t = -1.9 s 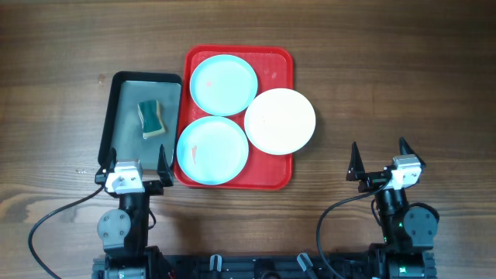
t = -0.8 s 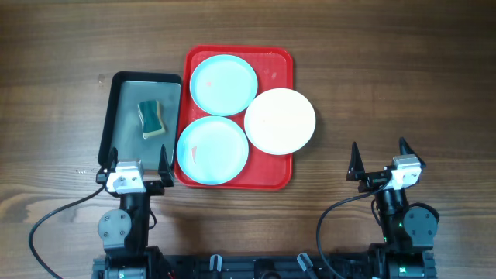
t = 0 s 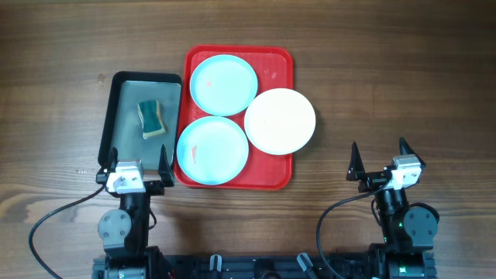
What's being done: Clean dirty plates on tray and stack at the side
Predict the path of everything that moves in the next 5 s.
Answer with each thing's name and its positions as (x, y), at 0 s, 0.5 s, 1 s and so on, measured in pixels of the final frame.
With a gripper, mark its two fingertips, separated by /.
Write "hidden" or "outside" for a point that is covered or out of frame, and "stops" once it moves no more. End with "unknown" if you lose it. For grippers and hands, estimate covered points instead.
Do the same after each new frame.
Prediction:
robot's left gripper: (117, 148)/(160, 146) (117, 148)/(160, 146) (117, 148)/(161, 146) (117, 148)/(161, 146) (117, 148)/(161, 146) (117, 148)/(161, 146) (117, 148)/(161, 146) (117, 148)/(160, 147) (134, 142)/(177, 150) (143, 138)/(184, 149) (128, 99)/(170, 102)
robot's right gripper: (355, 143)/(399, 138) (355, 143)/(399, 138) (355, 143)/(399, 138) (355, 143)/(399, 138) (355, 143)/(399, 138) (355, 143)/(399, 138) (355, 143)/(399, 138) (355, 143)/(399, 138) (352, 143)/(389, 139) (350, 143)/(380, 142) (351, 101)/(384, 108)

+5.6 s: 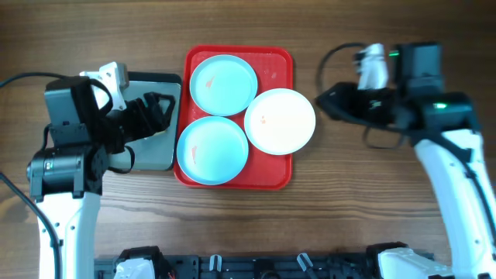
robot's left gripper: (142, 110)/(171, 100) (121, 121)/(150, 109) (131, 124)/(150, 116) (124, 128)/(160, 111) (128, 126)/(157, 113) (127, 125)/(150, 114) (126, 125)/(150, 114) (126, 125)/(150, 114) (125, 125)/(148, 115) (126, 124)/(149, 114) (129, 113)/(152, 103)
robot's right gripper: (313, 102)/(328, 105) (246, 136)/(266, 135) (236, 147)/(259, 148) (240, 144)/(250, 145) (238, 148)/(248, 148) (243, 144)/(252, 145) (245, 150)/(252, 150) (246, 149)/(248, 150) (246, 149)/(246, 149) (249, 147)/(249, 147) (251, 147)/(251, 147)

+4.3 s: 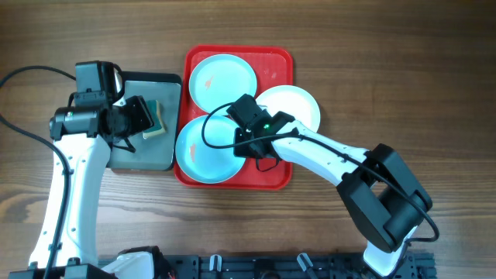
green and yellow sponge: (151, 119) (151, 119) (151, 119) (152, 119) (152, 117) (150, 113) (147, 109) (141, 106) (136, 102) (139, 103) (144, 106)
robot's left gripper: (125, 125)/(148, 114) (125, 116)/(148, 105) (138, 117)/(160, 110) (145, 118)/(159, 115) (146, 118)/(159, 115) (153, 118)/(153, 118) (137, 94)/(137, 94) (136, 98)/(136, 98) (137, 102)/(137, 102) (136, 104)/(136, 104) (147, 105)/(147, 105)

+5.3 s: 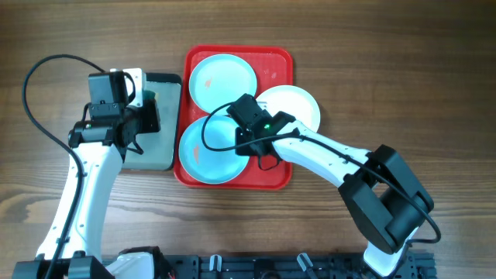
blue plate: (214, 150) (213, 149) (212, 149) (212, 149) (214, 140) (215, 137) stops
pale turquoise plate: (222, 84) (222, 84) (222, 84) (222, 84) (226, 76) stops
green and yellow sponge: (147, 109) (147, 111) (148, 111) (148, 111) (149, 106) (166, 113) (186, 122) (197, 128) stops
robot's left gripper: (148, 111)/(148, 111) (148, 111)/(148, 111) (148, 111)/(149, 111) (150, 111)/(150, 111) (149, 105)/(149, 105) (154, 104)/(155, 104) (181, 118)/(181, 118) (197, 127)/(198, 127) (201, 133)/(202, 133) stops
robot's right gripper: (248, 144)/(250, 144) (247, 139)/(248, 139) (245, 137)/(248, 137) (245, 137)/(246, 137) (248, 134)/(248, 134) (254, 137)/(254, 137) stops

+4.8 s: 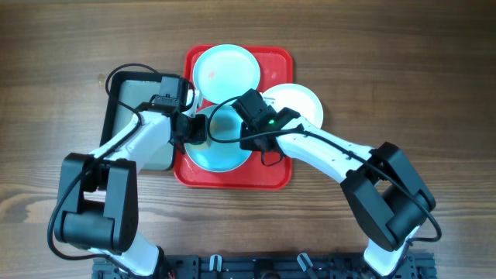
green and yellow sponge: (200, 130) (200, 132) (215, 142) (201, 134) (192, 127) (198, 131) (201, 133) (209, 136) (202, 130) (177, 116) (154, 116)
robot's left gripper: (201, 133)/(201, 133) (204, 134)/(204, 134) (221, 146)/(221, 146) (199, 124)/(199, 124) (197, 129)/(197, 129) (198, 130)/(198, 130) (201, 134)/(201, 134) (211, 135)/(211, 135) (223, 141)/(223, 141) (194, 113)/(195, 113) (152, 119)/(152, 119)

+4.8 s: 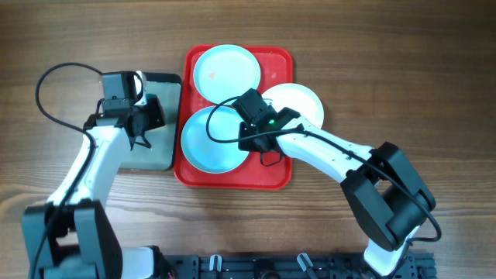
blue plate: (215, 139) (215, 139) (215, 139) (215, 139) (215, 139) (215, 139) (215, 139) (215, 139) (215, 140) (216, 131) (222, 115)
green and yellow sponge: (153, 114) (154, 119) (154, 124) stops
robot's left gripper: (153, 112)/(153, 112) (142, 124)/(164, 119) (140, 123)/(166, 117) (140, 120)/(162, 115) (145, 123)/(156, 120) (149, 126)/(155, 124) (146, 126)/(161, 123) (136, 125)/(170, 117) stops
robot's right gripper: (251, 141)/(251, 141) (251, 141)/(251, 141) (251, 141)/(251, 141) (251, 141)/(251, 141) (251, 141)/(251, 141) (251, 141)/(251, 141) (250, 141)/(252, 141) (247, 142)/(252, 142) (247, 142)/(251, 142) (251, 141)/(251, 141) (258, 105)/(258, 105)

